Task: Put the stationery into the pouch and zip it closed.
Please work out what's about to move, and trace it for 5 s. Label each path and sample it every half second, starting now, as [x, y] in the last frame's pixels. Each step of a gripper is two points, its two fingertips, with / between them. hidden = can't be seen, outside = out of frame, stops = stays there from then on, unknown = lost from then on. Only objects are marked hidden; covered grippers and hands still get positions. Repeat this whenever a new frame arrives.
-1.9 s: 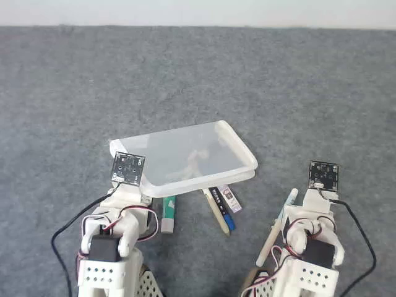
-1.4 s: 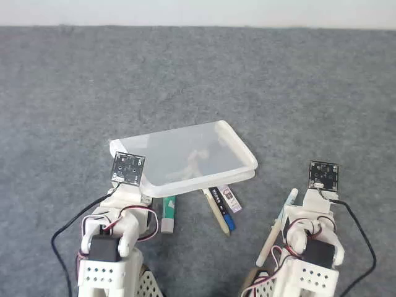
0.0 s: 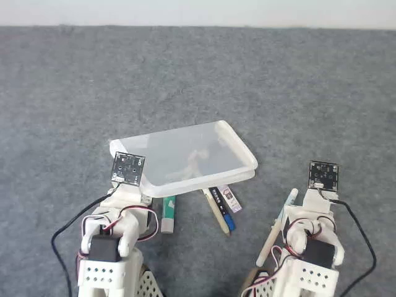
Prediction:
white mesh zipper pouch: [184, 158] [184, 158] [184, 158] [184, 158] [184, 158] [184, 158] [184, 158] [176, 151] [168, 149] [160, 150] [153, 150]
pastel blue and pink pen: [277, 227] [276, 227] [271, 226] [268, 226] stops
left gripper: [136, 189]/[141, 189] [136, 189]/[141, 189] [136, 189]/[141, 189] [136, 189]/[141, 189] [136, 189]/[141, 189] [136, 189]/[141, 189] [136, 189]/[141, 189] [111, 177]/[126, 175] [92, 171]/[118, 165] [80, 172]/[117, 160] [74, 173]/[116, 159]
right gripper: [303, 201]/[308, 202] [300, 201]/[305, 202] [285, 201]/[290, 201] [280, 197]/[286, 197] [275, 183]/[288, 185] [269, 169]/[290, 173] [267, 152]/[292, 153] [259, 137]/[283, 136] [249, 131]/[272, 129] [239, 131]/[262, 127] [227, 131]/[249, 127]

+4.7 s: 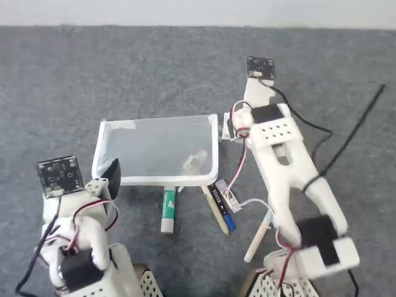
white mesh zipper pouch: [157, 150] [151, 150] [145, 150] [139, 150] [135, 148] [113, 150] [112, 150] [112, 149] [113, 150] [125, 139] [152, 116]
beige pen: [210, 199] [210, 199] [210, 199] [210, 199] [210, 199] [210, 199] [210, 199] [210, 199] [210, 200] [205, 203] [201, 205]
left gripper: [75, 172]/[117, 158] [73, 174]/[115, 160] [70, 177]/[113, 161] stops
right gripper: [235, 131]/[258, 126] [221, 132]/[244, 127] [207, 134]/[229, 128] [196, 137]/[218, 131] [196, 146]/[217, 140] [175, 151]/[197, 144] [182, 145]/[202, 138] [180, 142]/[197, 136] [186, 142]/[194, 139] [190, 114]/[195, 112] [197, 82]/[202, 79]

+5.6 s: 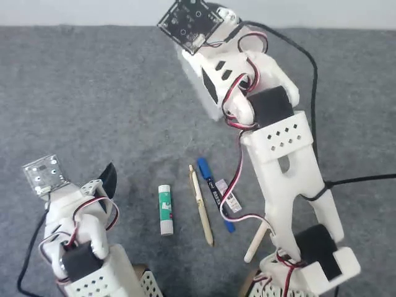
white mesh zipper pouch: [212, 79] [168, 127] [173, 139] [174, 142] [180, 147] [180, 147] [173, 142] [164, 136] [156, 129] [146, 124] [138, 124]
left gripper: [68, 179]/[111, 163] [68, 179]/[111, 163] [59, 172]/[109, 154] [42, 163]/[108, 145] [54, 156]/[123, 145] [79, 152]/[145, 153] [89, 152]/[144, 154] [87, 149]/[125, 146] [90, 152]/[108, 149] [94, 155]/[103, 152] [79, 155]/[86, 151]
right gripper: [209, 57]/[214, 54] [173, 111]/[178, 108] [173, 131]/[177, 127] [168, 128]/[172, 124] [168, 131]/[173, 127] [169, 140]/[174, 136] [166, 151]/[172, 146] [161, 163]/[169, 154] [169, 167]/[184, 149] [184, 168]/[206, 142] [183, 163]/[206, 140]

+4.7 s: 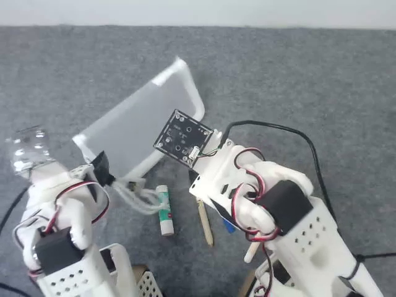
white mesh zipper pouch: [141, 123] [136, 124] [136, 124] [136, 124] [136, 124] [136, 124] [139, 126] [153, 131] [172, 133] [183, 133] [186, 133]
green and white glue stick: [165, 210] [165, 210] [165, 210] [165, 210] [165, 210] [165, 210] [165, 210] [172, 211] [180, 212] [183, 214] [184, 214]
left gripper: [95, 155]/[103, 151] [68, 155]/[75, 150] [50, 161]/[56, 157] [31, 168]/[36, 163] [25, 172]/[30, 167] stops
right gripper: [190, 168]/[213, 141] [179, 160]/[201, 139] [147, 175]/[166, 153] [115, 189]/[131, 168] [102, 200]/[116, 181] [105, 202]/[113, 192] [125, 190]/[130, 185] [159, 173]/[163, 168] [201, 157]/[206, 153] [236, 163]/[245, 156] [236, 176]/[250, 164]

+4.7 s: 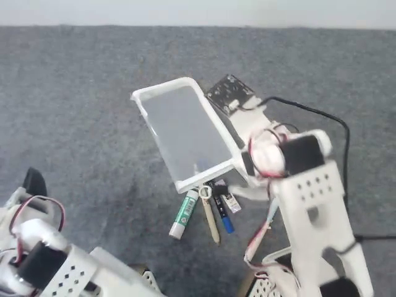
white mesh zipper pouch: [186, 133] [186, 133] [186, 133] [186, 133] [186, 133] [187, 132] [189, 126] [189, 119] [189, 119] [189, 119] [184, 117]
left gripper: [25, 172]/[30, 167] [26, 172]/[31, 168] [26, 173]/[31, 168] [27, 173]/[32, 168] [27, 173]/[32, 169] [28, 174]/[34, 170] [57, 163]/[69, 154] [93, 150]/[147, 143] [125, 151]/[180, 157] [135, 147]/[186, 155] [137, 144]/[170, 148]
right gripper: [247, 171]/[259, 162] [229, 179]/[244, 166] [210, 186]/[230, 170] [201, 190]/[221, 173] [204, 187]/[219, 174] [205, 179]/[212, 174] [201, 165]/[207, 160] [195, 152]/[200, 147] [195, 152]/[200, 147] [195, 152]/[200, 147] [191, 152]/[198, 146]

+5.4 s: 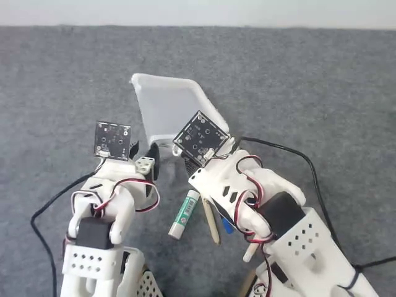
white mesh zipper pouch: [178, 115] [163, 119] [163, 119] [163, 119] [163, 119] [163, 119] [160, 120] [159, 121] [158, 121] [168, 122] [166, 126]
left gripper: [139, 141]/[155, 142] [120, 147]/[125, 146] [119, 147]/[124, 147] [119, 148]/[124, 147] [119, 148]/[124, 148] [119, 148]/[124, 147] [116, 148]/[121, 147] [113, 149]/[118, 148] [111, 149]/[116, 148] [111, 145]/[144, 145] [112, 144]/[131, 147]
right gripper: [187, 152]/[195, 145] [194, 155]/[217, 137] [169, 180]/[192, 160] [167, 188]/[188, 171] [168, 193]/[181, 182] [181, 180]/[186, 175] [210, 161]/[215, 157] [231, 150]/[237, 147] [249, 142]/[256, 139] [239, 147]/[247, 145] [242, 153]/[250, 151]

